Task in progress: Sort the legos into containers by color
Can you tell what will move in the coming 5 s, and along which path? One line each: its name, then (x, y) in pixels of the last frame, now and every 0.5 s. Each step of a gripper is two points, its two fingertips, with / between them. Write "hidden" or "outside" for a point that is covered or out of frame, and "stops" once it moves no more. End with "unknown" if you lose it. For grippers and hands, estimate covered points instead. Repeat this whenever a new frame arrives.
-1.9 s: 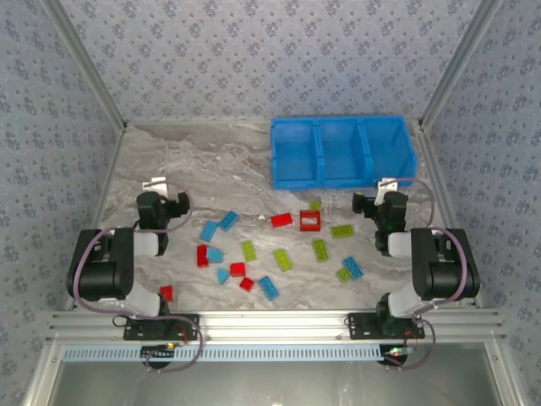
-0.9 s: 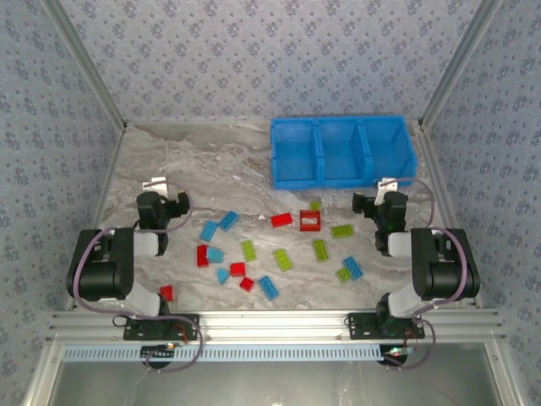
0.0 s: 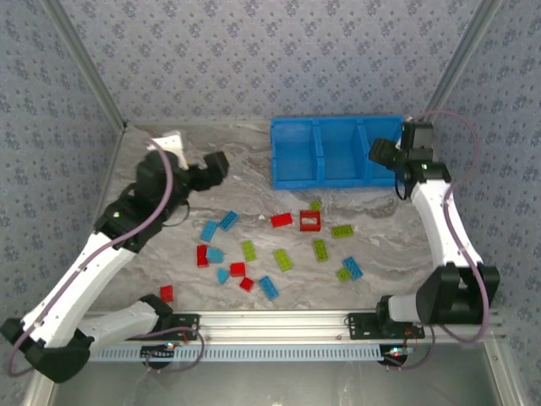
blue three-compartment bin: (342, 152) (342, 152) (342, 152) (330, 152) (306, 155) (288, 158) (279, 159) (270, 161) stops
robot's left gripper: (188, 162)/(219, 154) (248, 189)/(281, 193) (258, 190)/(290, 195) (253, 190)/(286, 194) (235, 193)/(268, 195) (226, 198)/(260, 198) (220, 199)/(254, 199) (215, 202)/(249, 201) (193, 218)/(226, 208) (188, 264)/(208, 242) (192, 254)/(206, 231)
robot's right gripper: (378, 148)/(402, 157) (363, 153)/(380, 157) (363, 157)/(373, 160) (355, 158)/(362, 159) (324, 162)/(330, 161) (303, 165)/(309, 165) (292, 166)/(298, 166) (285, 164)/(301, 164) (275, 153)/(304, 147) (253, 280)/(265, 250) (242, 281)/(254, 250)

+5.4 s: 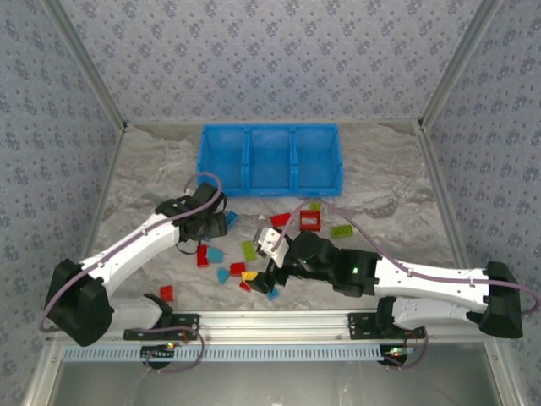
long blue lego brick: (209, 230) (209, 230) (209, 230) (211, 218) (215, 198) (219, 178) hidden hidden (220, 175) stops
red lego window frame: (310, 221) (310, 221) (310, 221) hidden hidden hidden (310, 221) (310, 221) (311, 220) (313, 198) (313, 170)
robot's left gripper: (191, 231)/(217, 226) (193, 233)/(215, 237) (202, 234)/(213, 235) (210, 190)/(219, 190) (217, 165)/(224, 164) (214, 173)/(229, 171) (213, 155)/(229, 152) (236, 213)/(255, 215) (232, 218)/(251, 220) (236, 215)/(255, 217) (249, 196)/(268, 198)
robot's right gripper: (244, 273)/(257, 242) (247, 265)/(262, 237) (248, 261)/(265, 234) (250, 240)/(272, 217) (250, 212)/(275, 193) (260, 210)/(287, 194) (315, 200)/(337, 199) (318, 214)/(329, 214) (320, 214)/(323, 215) (324, 194)/(325, 194) (324, 165)/(325, 165)

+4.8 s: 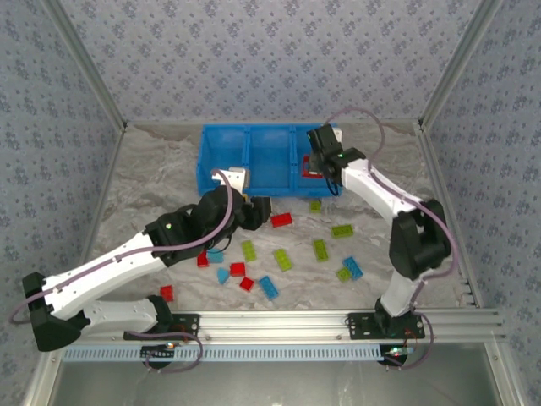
long green lego brick: (249, 250) (249, 250) (249, 250) (249, 250) (249, 250) (259, 222) (267, 195) (269, 179) stops
robot's left gripper: (247, 198)/(266, 200) (247, 205)/(267, 205) (236, 229)/(255, 226) (233, 251)/(251, 246) (240, 251)/(254, 247) (248, 239)/(255, 237) (263, 165)/(270, 164) (263, 172)/(272, 170) (265, 166)/(278, 163) (240, 148)/(260, 144) (228, 220)/(246, 221)
robot's right gripper: (324, 162)/(325, 162) (322, 165)/(326, 165) (320, 150)/(332, 150) (303, 221)/(319, 212) (299, 234)/(314, 223) (299, 230)/(314, 220) (289, 196)/(308, 189) (289, 192)/(308, 186) (297, 190)/(317, 185) (276, 210)/(302, 203) (269, 219)/(296, 213)

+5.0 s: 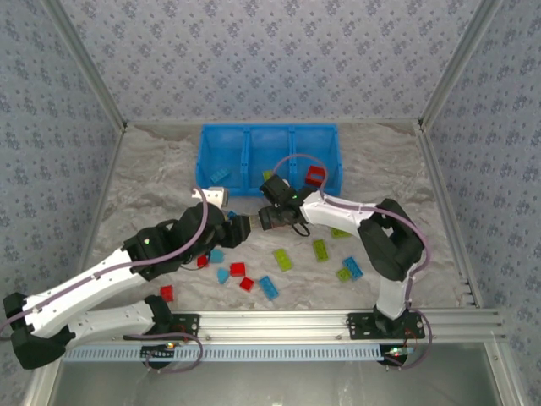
long red lego brick: (281, 220) (281, 220) hidden hidden hidden hidden hidden (314, 158) stops
long green lego brick: (283, 260) (283, 260) (283, 260) (283, 260) (283, 260) (283, 260) (283, 260) (283, 260) (283, 260) (283, 252) (282, 229)
robot's left gripper: (227, 219)/(246, 220) (233, 219)/(251, 220) (240, 217)/(258, 219) (253, 204)/(272, 206) (296, 179)/(316, 184) (308, 181)/(328, 187) (300, 186)/(320, 191) (280, 220)/(298, 221) (272, 253)/(289, 249) (272, 264)/(288, 258) (274, 239)/(283, 236)
robot's right gripper: (269, 219)/(296, 212) (274, 220)/(292, 216) (294, 186)/(313, 185) (306, 147)/(323, 149) (305, 151)/(321, 152) (304, 152)/(324, 154) (311, 131)/(327, 133) (331, 142)/(348, 144) (324, 213)/(339, 208) (321, 241)/(336, 234) (316, 241)/(329, 232)

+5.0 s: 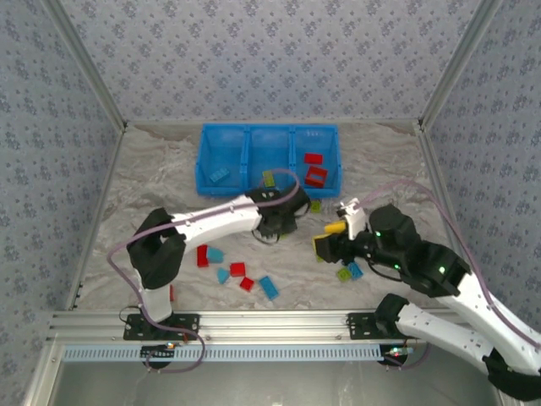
long green lego brick: (281, 228) (268, 159) hidden hidden (279, 167) stops
small red lego brick: (167, 293) hidden hidden hidden hidden (167, 293) (167, 293) (167, 293) (168, 291) (175, 277) (182, 264)
robot's left gripper: (275, 230)/(283, 227) (261, 160)/(269, 158) (269, 160)/(276, 159) (269, 167)/(281, 164) (255, 157)/(269, 153) (163, 204)/(179, 194) (149, 218)/(163, 209) (150, 205)/(165, 196) (142, 213)/(157, 204) (126, 233)/(143, 219) (126, 232)/(143, 219)
robot's right gripper: (312, 240)/(324, 230) (256, 216)/(272, 203) (256, 198)/(275, 187) (256, 198)/(274, 188) (249, 211)/(265, 198) (212, 259)/(224, 247) (179, 293)/(188, 272) (185, 301)/(186, 278) (172, 303)/(172, 278) (167, 298)/(167, 279) (173, 295)/(173, 282)

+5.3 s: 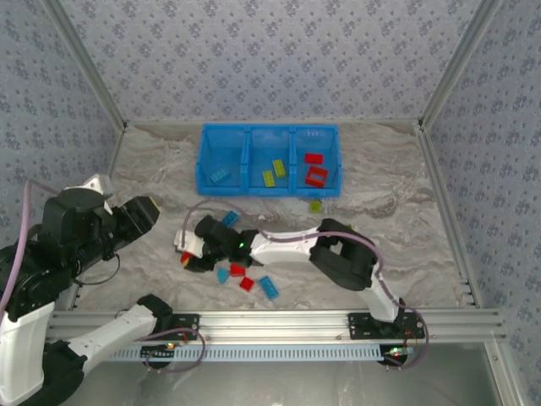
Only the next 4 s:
small red lego brick: (186, 255) hidden hidden hidden hidden (304, 165) stops
robot's left gripper: (138, 217)/(155, 206) (216, 192)/(233, 187) (288, 190)/(307, 191) (333, 200)/(354, 206) (330, 208)/(350, 213) (316, 204)/(337, 208) (321, 226)/(339, 234) (328, 251)/(347, 252) (343, 259)/(363, 256)
robot's right gripper: (185, 263)/(189, 250) (237, 202)/(246, 192) (306, 155)/(318, 154) (303, 154)/(314, 154) (305, 160)/(315, 162) (300, 159)/(317, 161) (321, 129)/(341, 131) (390, 187)/(415, 189) (386, 216)/(412, 211)

